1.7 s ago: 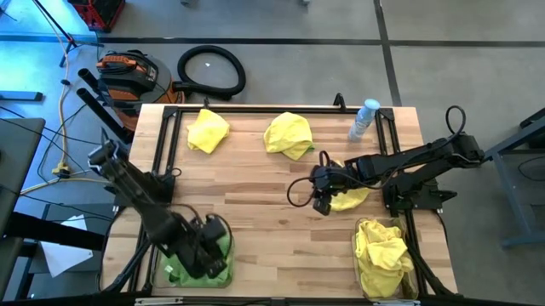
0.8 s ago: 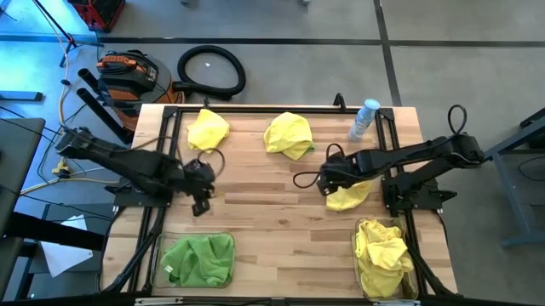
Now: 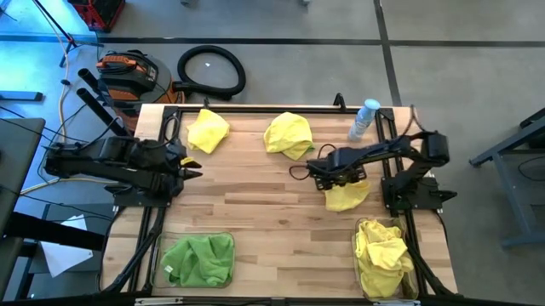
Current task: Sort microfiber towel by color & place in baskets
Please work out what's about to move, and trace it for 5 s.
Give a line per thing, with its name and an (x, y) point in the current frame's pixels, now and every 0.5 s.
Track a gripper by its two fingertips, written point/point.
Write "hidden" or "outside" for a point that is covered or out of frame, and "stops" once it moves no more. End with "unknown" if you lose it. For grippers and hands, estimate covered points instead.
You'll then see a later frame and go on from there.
yellow microfiber towel: (347, 189) (339, 189) (334, 190) (345, 196) (370, 231) (377, 246) stops
robot's left gripper: (202, 167)/(202, 174) (206, 157)/(207, 164) (206, 157)/(207, 163) (206, 156)/(207, 163) (206, 158)/(207, 165) (206, 158)/(207, 165) (206, 159)/(207, 166) (206, 158)/(207, 165) (206, 157)/(207, 163) (206, 153)/(208, 159) (201, 143)/(206, 148)
robot's right gripper: (331, 187)/(347, 183) (329, 187)/(335, 186) (329, 185)/(330, 185) (340, 185)/(341, 185) (374, 233)/(374, 233) (380, 251)/(380, 251) (376, 249)/(377, 249) (374, 253)/(382, 250) (379, 246)/(388, 241) (349, 220)/(357, 215) (313, 184)/(322, 180)

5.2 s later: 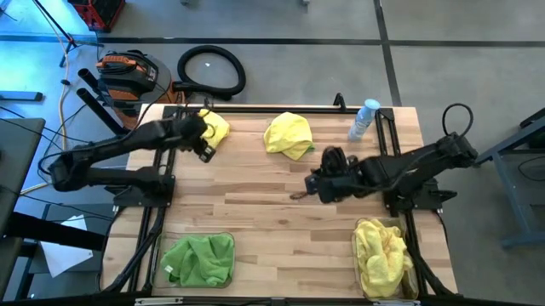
yellow microfiber towel: (208, 131) (208, 131) (207, 132) (216, 146) (232, 166) (247, 186) (257, 188) (267, 189) (280, 191) (318, 203) (371, 241)
robot's left gripper: (201, 139)/(206, 143) (195, 135)/(200, 138) (198, 145)/(199, 145) (199, 147)/(199, 147) (213, 162)/(213, 162) (243, 187)/(243, 187) (268, 190)/(268, 190) (279, 180)/(279, 180) (275, 176)/(277, 180) (238, 167)/(240, 174) (224, 177)/(225, 183)
robot's right gripper: (311, 171)/(320, 167) (312, 157)/(321, 154) (312, 157)/(321, 154) (311, 178)/(318, 174) (324, 182)/(328, 178) (310, 180)/(313, 175) (287, 195)/(288, 179) (278, 196)/(279, 181) (282, 189)/(283, 187) (320, 199)/(321, 199) (377, 242)/(377, 242)

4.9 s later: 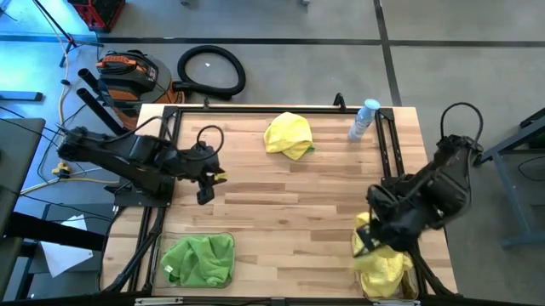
yellow microfiber towel: (370, 238) (375, 253) (380, 269) (381, 273) stops
robot's left gripper: (225, 172)/(226, 179) (221, 185)/(222, 190) (226, 184)/(227, 189) stops
robot's right gripper: (370, 235)/(370, 234) (385, 267)/(385, 267) (387, 269)/(387, 269) (374, 270)/(377, 269) (371, 275)/(379, 271) (372, 277)/(381, 272) (381, 279)/(389, 275) (374, 269)/(382, 264) (378, 265)/(386, 261) (382, 265)/(391, 261) (388, 263)/(397, 259)

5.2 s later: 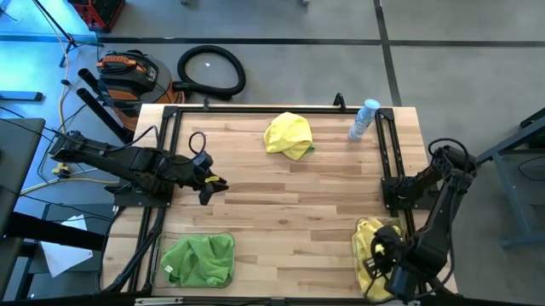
robot's right gripper: (381, 262)/(389, 258) (373, 265)/(381, 260) (377, 265)/(384, 259) (384, 264)/(398, 256) (391, 264)/(406, 257) (378, 275)/(393, 269) (373, 274)/(387, 268) (375, 278)/(390, 272) (362, 280)/(375, 271) (328, 265)/(337, 255) (293, 201)/(307, 194)

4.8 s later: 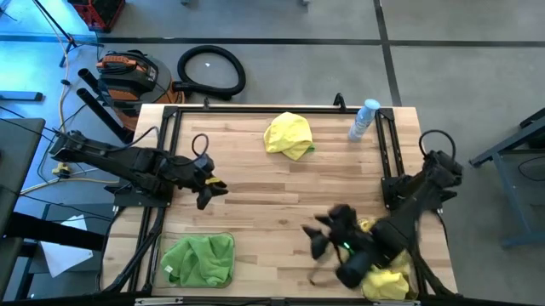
yellow microfiber towel: (289, 135) (289, 136) (289, 136) (290, 139) (292, 145) (294, 150) (320, 204) (346, 238) (368, 252) (385, 262) (384, 260)
robot's left gripper: (227, 187)/(228, 192) (213, 182)/(213, 188) (211, 177)/(211, 183) (210, 162)/(211, 167) (210, 161)/(211, 166) (210, 163)/(211, 168) (210, 168)/(211, 174) (210, 171)/(211, 177) (213, 179)/(213, 184) (218, 183)/(219, 189) (219, 184)/(219, 189)
robot's right gripper: (305, 228)/(316, 219) (289, 170)/(303, 165) (279, 141)/(292, 137) (289, 137)/(299, 133) (293, 132)/(294, 132) (300, 137)/(300, 137) (323, 202)/(323, 202) (361, 251)/(361, 251) (435, 270)/(435, 270) (403, 254)/(403, 253) (380, 251)/(380, 251)

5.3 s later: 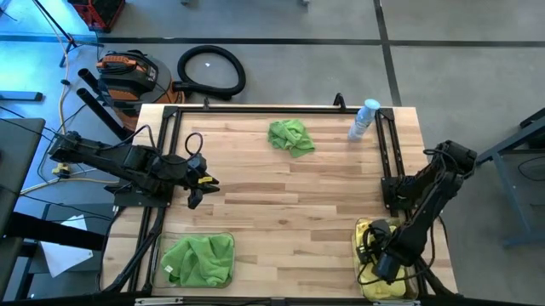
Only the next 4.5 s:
robot's left gripper: (219, 184)/(219, 189) (218, 184)/(219, 189) (218, 184)/(219, 189) (219, 184)/(219, 189) (219, 184)/(219, 189) (219, 180)/(220, 185) (239, 157)/(242, 162) (281, 132)/(283, 138) (290, 128)/(292, 133) (283, 140)/(283, 141)
robot's right gripper: (378, 250)/(378, 250) (377, 252)/(382, 250) (384, 255)/(395, 251) (370, 249)/(380, 246) (368, 246)/(377, 242) (379, 243)/(389, 238) (347, 216)/(356, 212) (338, 193)/(349, 192) (337, 186)/(348, 187) (338, 187)/(348, 186)

